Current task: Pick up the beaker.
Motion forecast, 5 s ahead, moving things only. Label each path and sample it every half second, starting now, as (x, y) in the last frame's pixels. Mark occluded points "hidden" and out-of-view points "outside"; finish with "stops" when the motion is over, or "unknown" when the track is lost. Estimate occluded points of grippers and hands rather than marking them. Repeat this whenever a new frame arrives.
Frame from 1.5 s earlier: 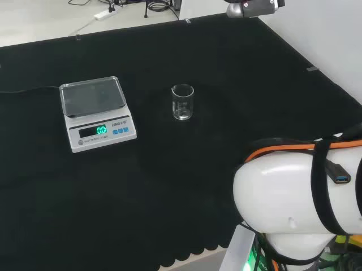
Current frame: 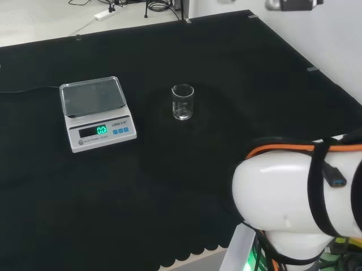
robot's hand: outside (218, 13) (204, 28) (188, 48) (173, 63) (166, 74) (173, 78) (180, 86) (174, 93) (172, 96) (172, 99)

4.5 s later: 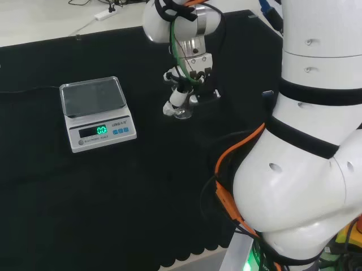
clear glass beaker: (183, 102) (187, 101) (188, 104) (188, 104) (188, 104) (188, 105) (187, 105) (186, 105) (184, 105) (185, 101) (186, 86)
robot's hand: (172, 96) (172, 99) (173, 88) (175, 80) (180, 94) (182, 96) (182, 99) (182, 103) (178, 103) (179, 98) (180, 84)

